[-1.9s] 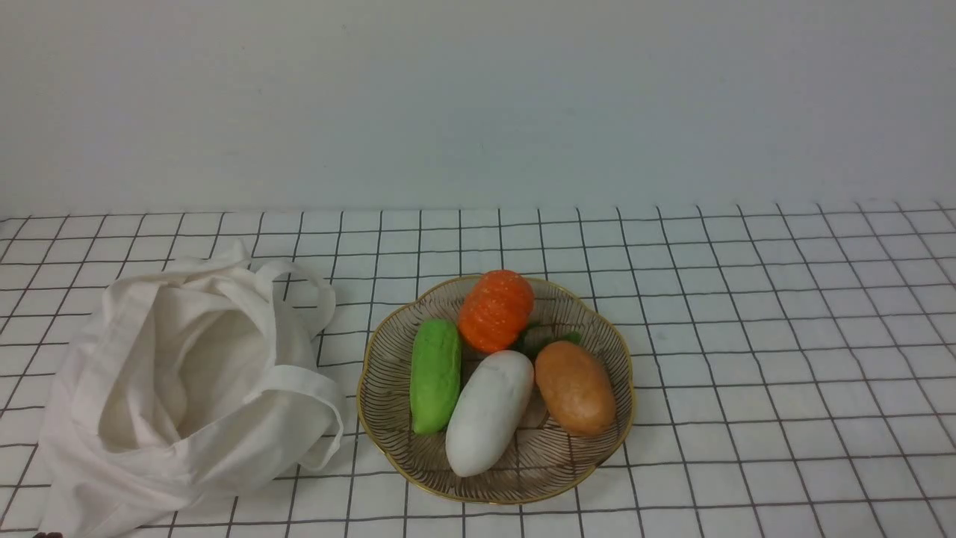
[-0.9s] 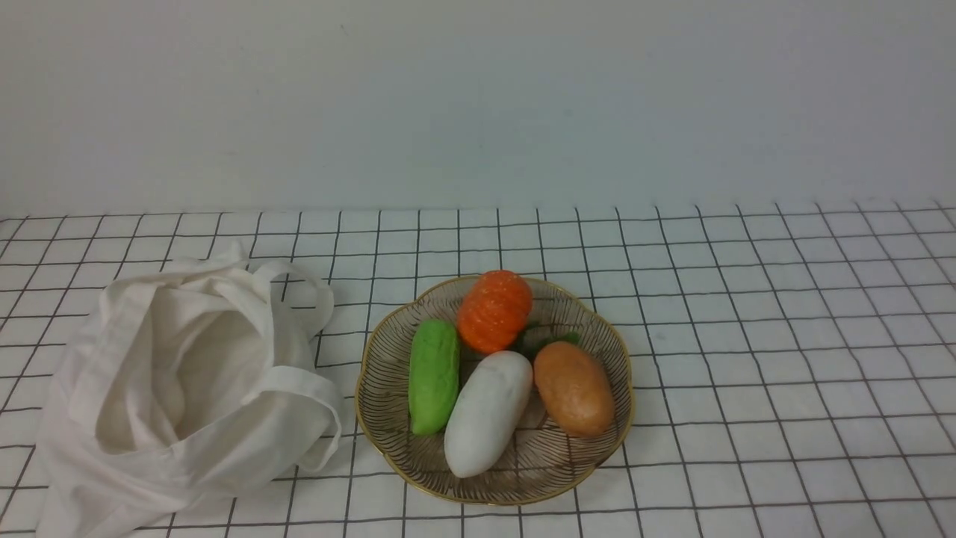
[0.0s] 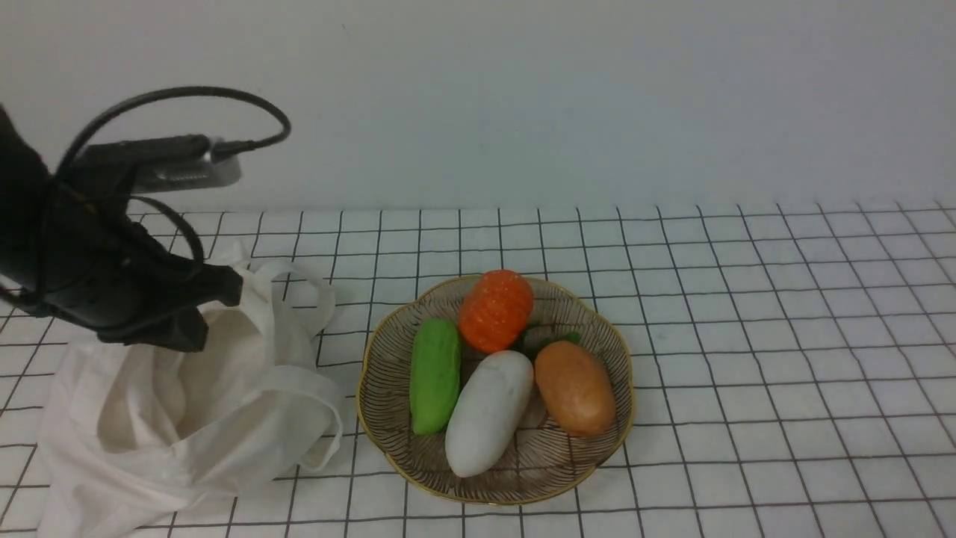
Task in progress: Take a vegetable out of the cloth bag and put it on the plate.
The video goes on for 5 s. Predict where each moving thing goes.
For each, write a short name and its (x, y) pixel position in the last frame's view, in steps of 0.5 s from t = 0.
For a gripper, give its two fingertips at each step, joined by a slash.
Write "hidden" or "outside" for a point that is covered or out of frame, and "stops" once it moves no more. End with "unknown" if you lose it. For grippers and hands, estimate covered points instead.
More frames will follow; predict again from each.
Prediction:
white radish with green leaves: hidden (157, 403) (129, 395) (111, 380) (112, 375) (97, 373) (75, 363) (60, 350) (51, 353) hidden hidden
white cloth bag: (185, 389) (175, 397) (151, 399) (132, 392) (128, 389) (119, 389) (102, 383) (93, 377) stops
robot's left gripper: (199, 337)/(199, 337) (179, 422)/(179, 422) (77, 438)/(77, 438) (91, 376)/(94, 376) (138, 358)/(181, 356) (116, 388)/(162, 388) (58, 352)/(115, 358) (33, 325)/(90, 335) (35, 345)/(88, 359) (55, 358)/(77, 362) (113, 380)/(115, 381)

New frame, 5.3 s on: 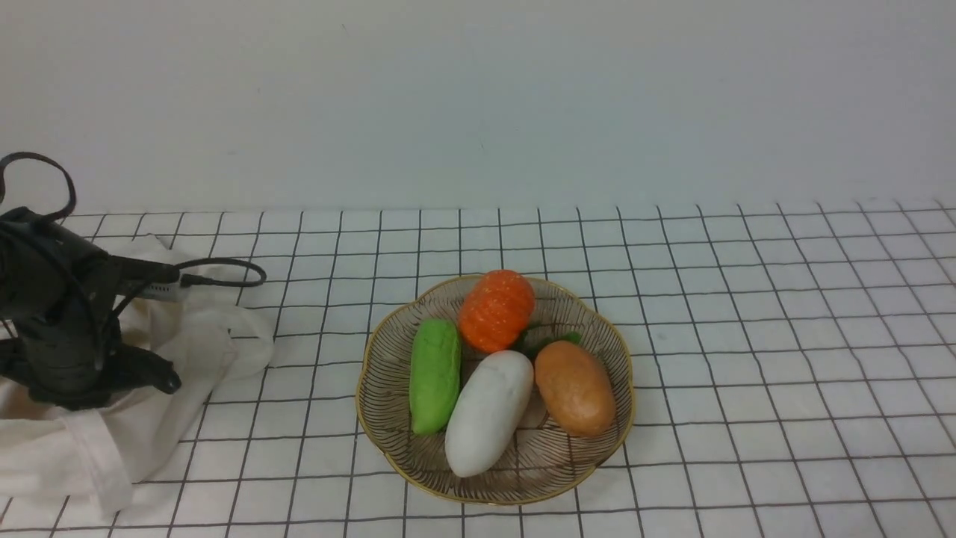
white radish with green leaves: hidden hidden (57, 344) (106, 345) (189, 348) (213, 348) (149, 344) hidden hidden hidden hidden
white cloth bag: (93, 377) (90, 375) (88, 374) (121, 378) (178, 384) (191, 385) (138, 378) (151, 375) (146, 378) (142, 381) (137, 375)
robot's left gripper: (84, 401)/(91, 401) (45, 330)/(90, 337) (25, 303)/(70, 315) (43, 326)/(50, 328) (150, 312)/(152, 312) (201, 314)/(203, 314) (79, 297)/(88, 298) (44, 285)/(109, 292) (173, 360)/(174, 360) (158, 339)/(178, 346) (121, 304)/(177, 326)

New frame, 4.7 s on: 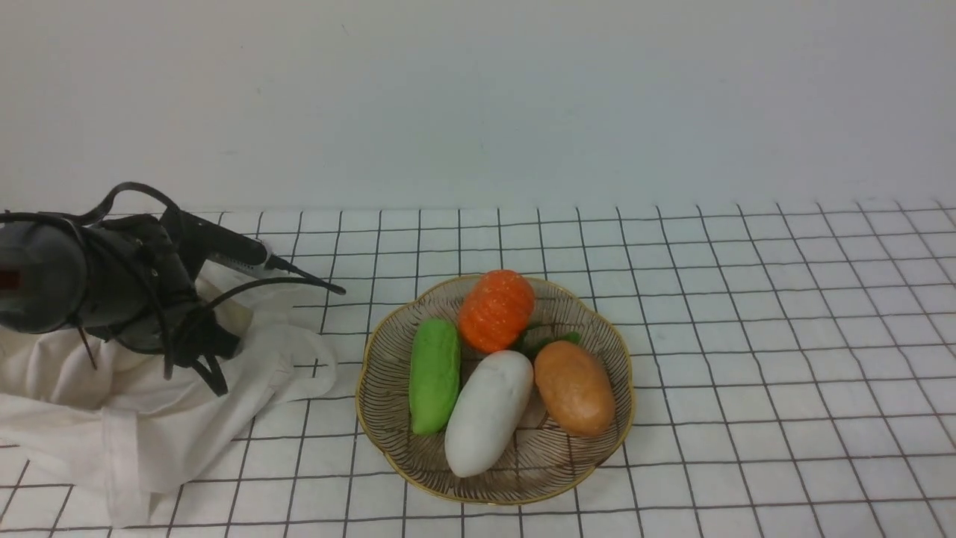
white radish with green leaves: hidden hidden hidden (131, 326) (129, 325) (114, 320) (115, 324) (130, 328) (145, 356) (182, 357) (304, 334)
white cloth bag: (140, 383) (135, 369) (131, 356) (141, 346) (143, 344) (134, 349) (134, 350) (136, 366) (154, 374) (168, 374) (164, 373)
robot's left gripper: (136, 326)/(179, 342) (127, 307)/(181, 332) (112, 301)/(154, 315) (128, 317)/(140, 318) (124, 304)/(129, 305) (94, 305)/(154, 321) (86, 329)/(134, 335) (86, 321)/(141, 320) (115, 390)/(170, 385) (102, 386)/(162, 378) (361, 318)/(412, 328)

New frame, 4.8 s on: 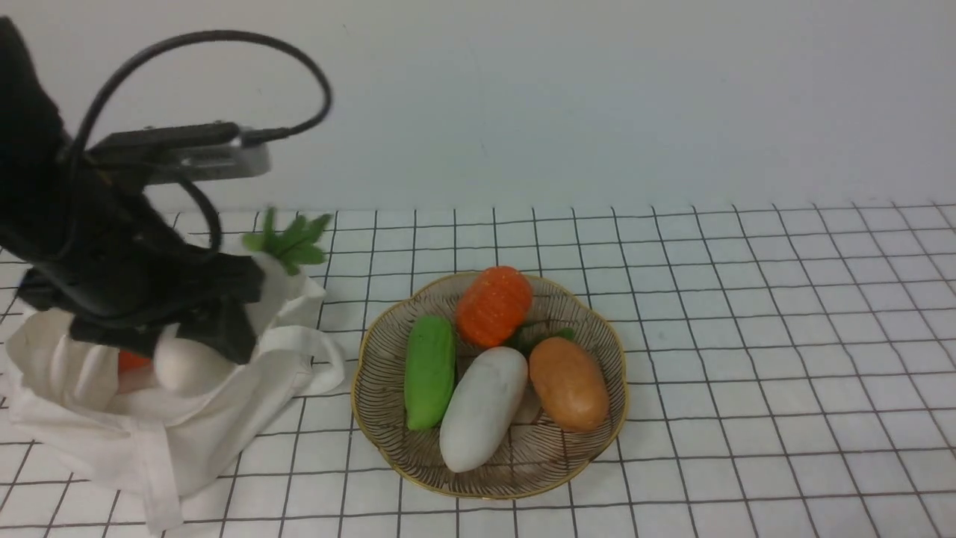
white radish with green leaves: (221, 323) (398, 346) (465, 369) (440, 389) stops
green cucumber: (429, 372) (428, 372) (419, 369) (405, 364) stops
robot's left gripper: (187, 354)/(245, 353) (450, 366)/(495, 379) (434, 379)/(500, 398) (365, 250)/(387, 258) (176, 164)/(176, 164) (53, 368)/(53, 368) (21, 383)/(21, 383) outside outside outside outside

